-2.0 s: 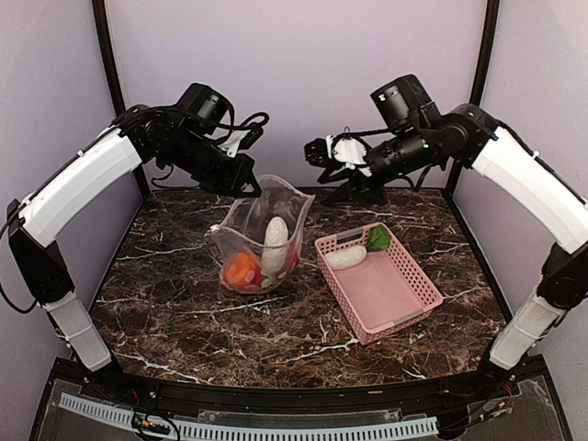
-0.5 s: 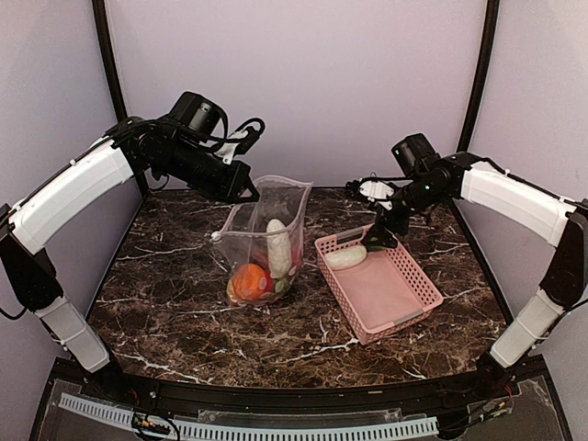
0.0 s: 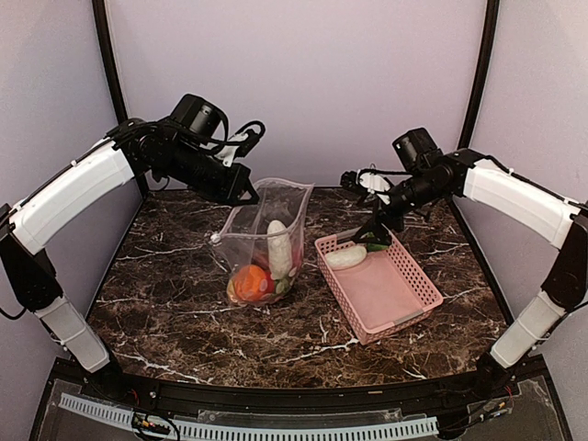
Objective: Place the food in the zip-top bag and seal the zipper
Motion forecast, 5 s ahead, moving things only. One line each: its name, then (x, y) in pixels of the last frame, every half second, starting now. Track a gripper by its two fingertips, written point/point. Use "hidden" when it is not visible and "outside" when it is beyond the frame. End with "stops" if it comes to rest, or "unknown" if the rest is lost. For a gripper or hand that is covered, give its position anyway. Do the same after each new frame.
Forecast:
white radish with green leaves: (357, 251) (357, 251) (357, 253) (358, 254) (359, 256) (363, 260) (363, 248) (355, 211) (322, 169) (273, 174) (261, 217)
robot's right gripper: (354, 240)/(358, 207) (353, 232)/(362, 197) (348, 252)/(348, 236) (348, 262)/(348, 246) (348, 266)/(348, 249) (357, 275)/(356, 257) (359, 263)/(360, 247) (347, 216)/(346, 199) (323, 174)/(313, 155) (273, 180)/(259, 162) (262, 218)/(250, 203)

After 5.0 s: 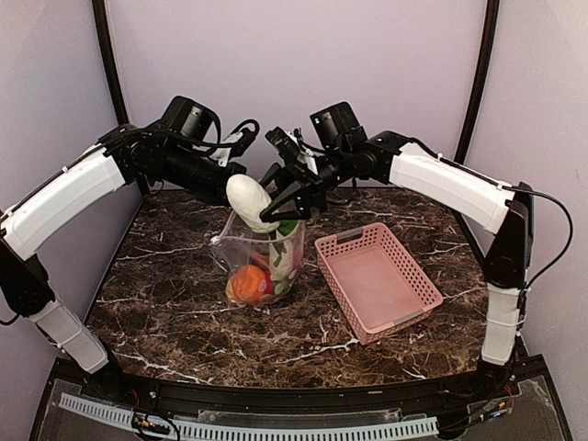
clear zip-top bag: (264, 248) (261, 247) (260, 248) (260, 248) (262, 252) (274, 268) (276, 264) (276, 267) stops
white radish with green leaves: (260, 215) (269, 243) (269, 254) (269, 262) (270, 263) (271, 271) (269, 270) (267, 277) stops
second white radish: (282, 256) (280, 258) (276, 256) (274, 257) (280, 260) (293, 264) stops
orange toy fruit: (249, 283) (246, 286) (245, 286) (244, 285) (244, 284) (253, 293) (251, 289) (250, 293) stops
robot's left gripper: (258, 201)/(258, 201) (258, 202)/(258, 202) (257, 203)/(257, 203) (256, 204)/(256, 204) (241, 200)/(259, 203) (186, 195)/(199, 207) (208, 214)/(223, 229) (228, 216)/(238, 229) (231, 213)/(236, 221) (232, 213)/(237, 221) (235, 220)/(238, 227)
robot's right gripper: (262, 218)/(250, 203) (269, 229)/(258, 207) (280, 226)/(272, 199) (278, 270)/(269, 245) (273, 240)/(273, 239) (274, 230)/(274, 229) (273, 230)/(273, 229) (273, 236)/(273, 235) stops

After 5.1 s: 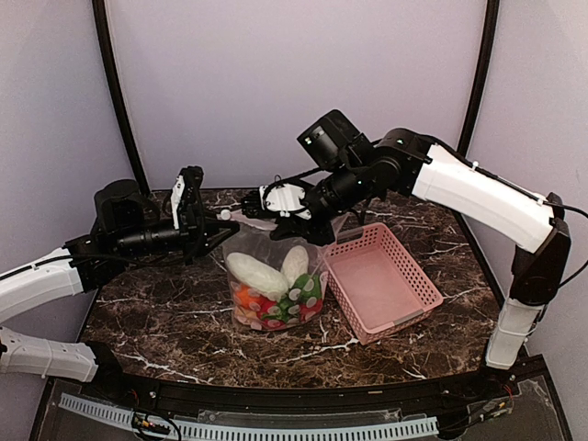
orange toy fruit: (251, 295) (251, 295) (255, 293) (262, 287) (263, 287) (263, 287) (263, 287) (261, 286) stops
robot's left gripper: (235, 221)/(238, 226) (237, 225)/(238, 225) (237, 228)/(237, 228) (238, 231)/(238, 231) (238, 232)/(238, 232) (238, 233)/(238, 233) (236, 231)/(236, 231) (230, 229)/(230, 229) (231, 226)/(231, 226) stops
robot's right gripper: (274, 237)/(273, 236) (275, 236)/(275, 234) (267, 230)/(264, 213) (238, 234)/(236, 218) (232, 230)/(231, 215) (229, 229)/(228, 220) (229, 224)/(229, 221) (261, 222)/(261, 219) (308, 214)/(308, 212) (337, 212)/(337, 210) (342, 210)/(342, 207)

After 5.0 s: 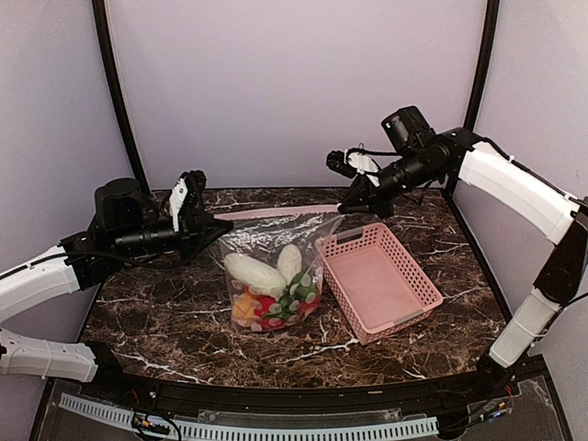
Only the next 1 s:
clear zip-top bag: (275, 263) (268, 226) (269, 248)
white radish with green leaves: (263, 279) (256, 244) (252, 259)
second white radish: (288, 266) (284, 228) (286, 243)
orange toy fruit: (257, 284) (256, 247) (261, 234)
robot's left gripper: (231, 223)/(231, 224) (222, 193)/(222, 193) (209, 220)/(216, 231)
robot's right gripper: (342, 209)/(342, 206) (322, 171)/(322, 169) (322, 249)/(320, 237)

